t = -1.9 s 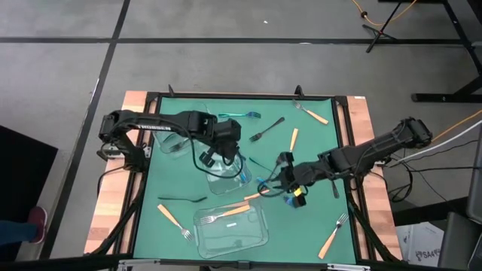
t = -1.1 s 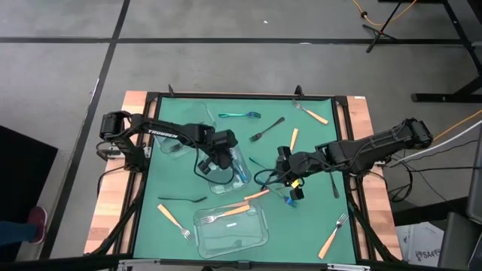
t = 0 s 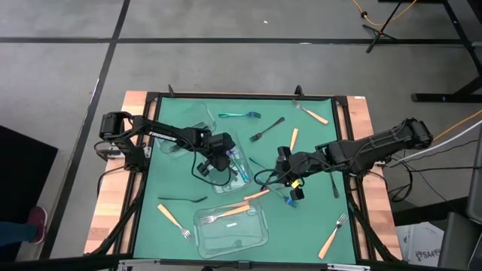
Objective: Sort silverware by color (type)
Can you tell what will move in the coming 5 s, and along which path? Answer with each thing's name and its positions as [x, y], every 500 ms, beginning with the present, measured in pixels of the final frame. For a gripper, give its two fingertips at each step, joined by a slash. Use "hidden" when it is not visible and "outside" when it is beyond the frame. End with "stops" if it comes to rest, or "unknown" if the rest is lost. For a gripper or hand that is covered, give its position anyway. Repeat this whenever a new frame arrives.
robot's left gripper: [227, 163]/[226, 164] [227, 163]/[226, 164] [227, 163]/[226, 163] [229, 161]/[226, 163] [233, 165]/[230, 168] [233, 153]/[231, 158] [229, 147]/[229, 153] stops
robot's right gripper: [272, 182]/[270, 177] [272, 182]/[270, 177] [272, 182]/[270, 177] [272, 182]/[270, 177] [272, 182]/[271, 177] [281, 171]/[280, 166] [309, 159]/[312, 155] [321, 151]/[324, 148] [322, 156]/[325, 154] [318, 158]/[321, 156] [326, 162]/[329, 160]

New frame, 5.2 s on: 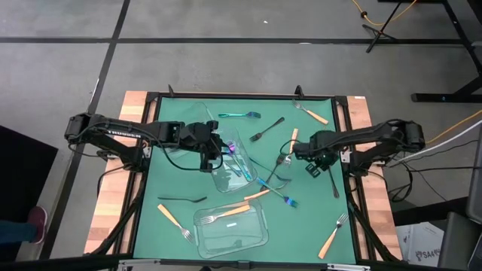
black fork: [331, 177] [331, 177] [331, 177] [332, 177] [332, 177] [325, 173] [313, 166] [292, 150] [269, 141] [255, 144] [240, 158]
robot's left gripper: [229, 148]/[228, 153] [229, 148]/[228, 153] [229, 148]/[228, 153] [229, 148]/[228, 153] [229, 148]/[228, 153] [229, 147]/[228, 152] [220, 145]/[220, 150] [219, 148]/[219, 154] [219, 149]/[220, 153] [221, 143]/[223, 145] [235, 152]/[237, 153]
robot's right gripper: [327, 166]/[330, 164] [326, 168]/[329, 166] [328, 169]/[331, 167] [328, 172]/[331, 169] [329, 172]/[329, 171] [324, 168]/[324, 168] [309, 160]/[309, 160] [286, 146]/[286, 146] [263, 140]/[263, 140] [249, 150]/[249, 150] [239, 165]/[239, 165]

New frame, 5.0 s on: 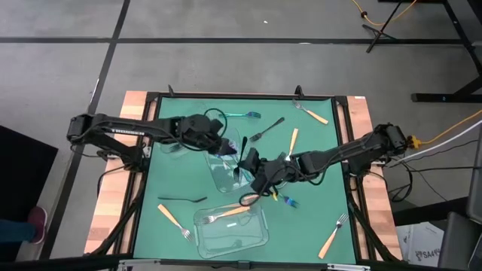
black fork: [240, 158] [240, 169] [238, 168] [238, 167] [238, 164] [238, 161] [237, 149] [224, 118] [196, 106] [184, 116] [180, 127]
robot's left gripper: [235, 152]/[237, 153] [241, 161]/[243, 161] [241, 160]/[243, 160] [243, 159]/[243, 159] [244, 158]/[244, 158] [244, 156]/[244, 156] [243, 142]/[243, 142] [230, 107]/[230, 107] [200, 102]/[200, 102] [188, 112]/[189, 112] [191, 117]/[191, 118]
robot's right gripper: [239, 165]/[239, 165] [239, 173]/[239, 173] [237, 173]/[237, 173] [237, 173]/[237, 173] [237, 173]/[237, 173] [239, 173]/[236, 171] [247, 167]/[245, 163] [250, 159]/[248, 154] [250, 148]/[248, 142] [251, 135]/[251, 129] [251, 138]/[250, 133]

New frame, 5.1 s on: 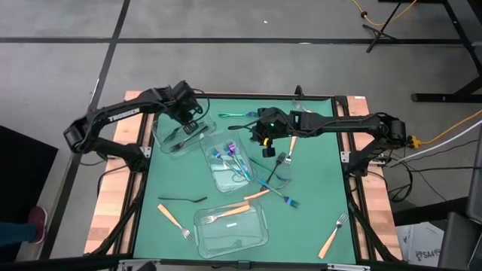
robot's left gripper: [192, 119]/[192, 119] [193, 126]/[193, 126] [193, 129]/[193, 129] [193, 128]/[194, 130] [192, 128]/[194, 130] [193, 127]/[195, 130] stops
robot's right gripper: [251, 138]/[250, 133] [251, 138]/[250, 133] [251, 138]/[250, 133] [251, 138]/[250, 133] [255, 136]/[255, 130] [266, 121]/[266, 115] [262, 121]/[263, 116] [263, 131]/[263, 127] [265, 133]/[264, 128] stops

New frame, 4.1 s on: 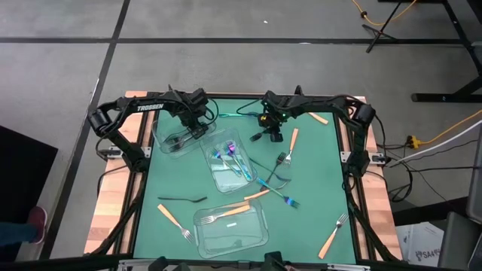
black fork: [267, 129] [267, 125] [268, 120] [268, 116] [263, 117] [258, 118] [251, 124] [243, 138] [239, 148] stops
robot's left gripper: [194, 126]/[196, 129] [195, 126]/[197, 128] [197, 125]/[198, 127] [200, 127]/[202, 129] [206, 133]/[208, 135] [214, 130]/[215, 132] [228, 120]/[229, 122] [233, 139]/[234, 140] [235, 151]/[236, 153] [234, 158]/[235, 160] [233, 160]/[235, 162]
robot's right gripper: [265, 133]/[265, 129] [265, 134]/[264, 130] [265, 132]/[265, 132] [267, 122]/[267, 122] [260, 122]/[260, 122] [259, 119]/[259, 119] [245, 127]/[245, 127] [239, 141]/[239, 141] [237, 153]/[237, 153] stops

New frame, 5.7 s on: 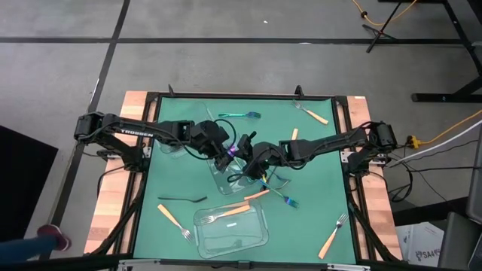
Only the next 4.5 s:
black fork: [238, 151] [239, 151] [238, 148] [235, 141] [223, 136] [206, 135] [189, 134] [185, 137] stops
robot's left gripper: [234, 160]/[234, 160] [234, 160]/[234, 160] [235, 155]/[235, 155] [234, 148]/[234, 148] [221, 126]/[221, 126] [184, 118]/[184, 118] [181, 125]/[181, 125] [180, 129]/[180, 129] [181, 132]/[182, 132] [182, 134]/[182, 134]
robot's right gripper: [235, 154]/[235, 154] [236, 154]/[234, 152] [239, 148]/[237, 145] [250, 133]/[249, 131] [254, 131]/[253, 129] [252, 134]/[251, 132] [252, 136]/[251, 133] [250, 139]/[249, 137] stops

